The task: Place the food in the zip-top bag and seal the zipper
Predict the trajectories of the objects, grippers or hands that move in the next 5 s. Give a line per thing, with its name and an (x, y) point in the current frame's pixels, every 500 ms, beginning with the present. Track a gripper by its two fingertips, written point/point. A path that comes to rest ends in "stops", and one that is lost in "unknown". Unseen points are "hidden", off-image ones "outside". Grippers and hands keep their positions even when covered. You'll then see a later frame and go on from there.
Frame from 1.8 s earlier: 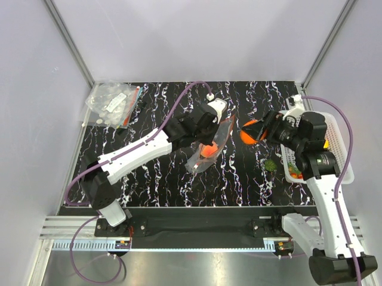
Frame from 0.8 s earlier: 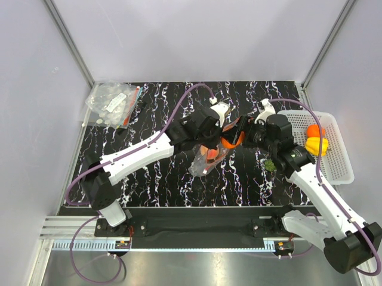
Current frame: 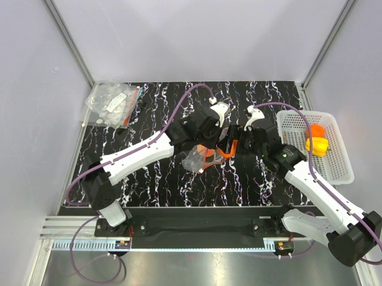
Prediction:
clear zip-top bag with orange zipper: (206, 151) (207, 151) (206, 149) (204, 145) (201, 141) (200, 144) stops
orange: (227, 147) (225, 147) (202, 157) (199, 156) (196, 156) (191, 158) stops
yellow bell pepper: (317, 146) (317, 146) (317, 146) (317, 146) (317, 146) (317, 146) (317, 146) (316, 146) (316, 146) (316, 147) (304, 143)
robot's left gripper: (218, 141)/(218, 141) (217, 139)/(217, 139) (216, 138)/(216, 138) (214, 136)/(214, 136) (195, 125)/(195, 125) (201, 132)/(201, 132) (201, 132)/(201, 132) (200, 131)/(200, 131) (200, 133)/(200, 133) stops
robot's right gripper: (219, 144)/(236, 144) (219, 139)/(236, 140) (223, 137)/(237, 139) (226, 138)/(237, 140) (219, 129)/(219, 129) (221, 137)/(239, 141) (280, 123)/(297, 137) (313, 136)/(320, 155) (317, 136)/(319, 154) (322, 140)/(322, 153) (320, 134)/(322, 148)

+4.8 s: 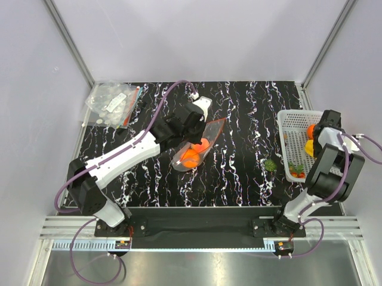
clear zip-top bag with orange zipper: (198, 145) (198, 146) (198, 147) (198, 149) (198, 151) (199, 152) (201, 150) stops
peach: (201, 145) (201, 146) (201, 147) (201, 148) (201, 150) (201, 151) (203, 149) (204, 149) stops
yellow bell pepper: (315, 148) (280, 133) (246, 124) (220, 135) (212, 146) (207, 157) (201, 161) (201, 162) (201, 163) stops
robot's right gripper: (322, 142)/(321, 156) (302, 112)/(310, 125) (244, 120)/(254, 121) (214, 133)/(225, 131) (210, 137)/(223, 137) (204, 140)/(222, 139) (229, 121)/(251, 125) (298, 119)/(314, 133) (307, 121)/(318, 136) (311, 122)/(322, 137) (312, 126)/(320, 137)

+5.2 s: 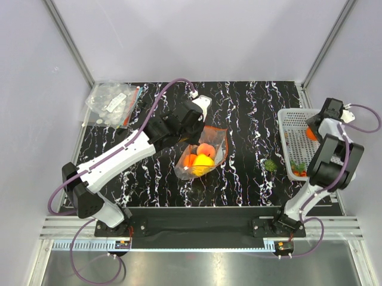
orange: (314, 132) (295, 102) (253, 120) (218, 137) (210, 158) (204, 161) stops
cherry tomato sprig with leaves: (299, 170) (299, 170) (299, 170) hidden hidden (299, 170) (299, 170) (299, 170) (302, 170) hidden (297, 121)
robot's right gripper: (312, 127)/(320, 139) (291, 99)/(303, 109) (249, 120)/(260, 120) (211, 146)/(221, 141) (205, 142)/(222, 136) (240, 110)/(261, 114) (299, 135)/(312, 153) (295, 158)/(305, 175) (296, 168)/(299, 177) (306, 163)/(307, 168) (301, 138)/(305, 142)

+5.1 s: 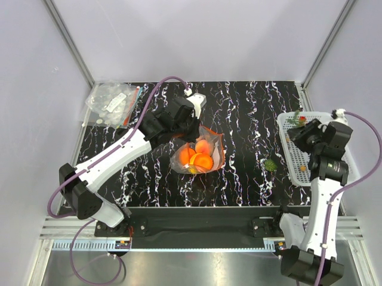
clear zip-top bag with orange zipper: (199, 151) (199, 151) (198, 151) (199, 151) (198, 152) (198, 152) (212, 154) (203, 157) (200, 158) stops
peach: (204, 148) (204, 148) (204, 148) (202, 147) (203, 147) (203, 148) (231, 154) (210, 157) (206, 157) stops
yellow bell pepper: (198, 163) (198, 163) (197, 164) (197, 164) (196, 164) (196, 165) (222, 168) (210, 170) (207, 170) stops
orange: (203, 163) (203, 163) (203, 163) (204, 163) (203, 163) (202, 164) (211, 164) (194, 174) (190, 175) stops
cherry tomato sprig with leaves: (297, 121) (233, 132) (203, 152) (195, 152) (193, 152) (192, 152) (211, 154) (197, 160) (194, 160) stops
robot's left gripper: (199, 135)/(199, 135) (199, 135)/(199, 135) (198, 135)/(198, 135) (198, 135)/(198, 135) (197, 134)/(197, 134) (196, 135)/(196, 135) (201, 136)/(201, 136) (200, 144)/(200, 144) (194, 145)/(194, 145) stops
robot's right gripper: (289, 131)/(292, 134) (231, 145)/(234, 144) (206, 164)/(209, 162) (197, 154)/(211, 146) (213, 150)/(224, 147) (217, 156)/(221, 155) (218, 136)/(218, 136) (214, 145)/(226, 145) (245, 153)/(265, 163) (268, 159)/(282, 175) (263, 156)/(274, 171)

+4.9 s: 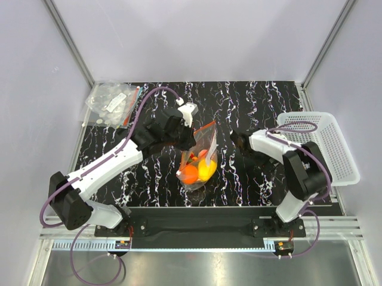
yellow bell pepper: (207, 169) (207, 169) (207, 169) (207, 170) (208, 170) (207, 170) (207, 169) (206, 169) (204, 169) (195, 168) (199, 164)
orange: (189, 174) (189, 175) (189, 175) (189, 175) (190, 175) (189, 173) (189, 172) (189, 173) (187, 172) (179, 167) (183, 166)
green leafy piece: hidden hidden (273, 169) hidden (258, 127) (215, 138) (209, 150) (206, 158) (200, 160) (189, 158) (189, 157)
robot's left gripper: (195, 143)/(195, 143) (195, 143)/(195, 143) (195, 143)/(195, 143) (194, 143)/(194, 143) (197, 142)/(197, 142) (197, 140)/(197, 140) (197, 139)/(197, 139) (195, 140)/(195, 140) (194, 139)/(194, 139) (194, 139)/(194, 139) (187, 139)/(200, 147)
robot's right gripper: (263, 156)/(274, 171) (269, 159)/(277, 172) (273, 165)/(273, 166) (274, 155)/(274, 155) (257, 124)/(257, 124) (216, 134)/(216, 134) (211, 140)/(212, 140) (210, 136)/(225, 139) (215, 139)/(228, 141) (214, 148)/(217, 148) (219, 138)/(219, 138)

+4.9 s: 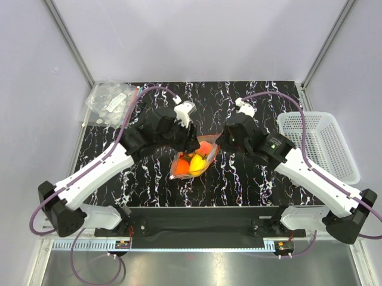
clear zip-top bag with orange zipper: (195, 156) (204, 151) (208, 150) (209, 150) (210, 150) (211, 151) (211, 151) (209, 155) (209, 159) stops
peach: (204, 149) (221, 153) (225, 151) (223, 149) (223, 148) (224, 150) (226, 153) (225, 158) stops
yellow bell pepper: (198, 164) (209, 164) (213, 162) (214, 161) (215, 161) (215, 162) (215, 163) (213, 165) stops
orange: (181, 167) (191, 163) (195, 161) (196, 161) (197, 161) (197, 161) (197, 161) (195, 161) stops
cherry tomato sprig with leaves: (189, 156) (200, 150) (204, 147) (204, 147) (204, 148) (206, 148) (207, 148) (206, 150) hidden hidden hidden
green leafy piece: (189, 157) hidden hidden (203, 152) (203, 152) (204, 153) hidden hidden hidden hidden hidden
robot's left gripper: (190, 140)/(200, 146) (174, 145)/(190, 158) (170, 149)/(186, 159) (180, 151)/(190, 161) (186, 158)/(191, 166) (187, 157)/(191, 161) (192, 157)/(192, 157) stops
robot's right gripper: (218, 141)/(218, 141) (224, 132)/(224, 132) (230, 130)/(230, 130) (230, 130)/(230, 130) (232, 131)/(232, 131) (233, 134)/(233, 134) (230, 134)/(240, 133) (204, 142)/(207, 134) (188, 151)/(188, 144) (182, 159)/(181, 153) (182, 155)/(181, 153)

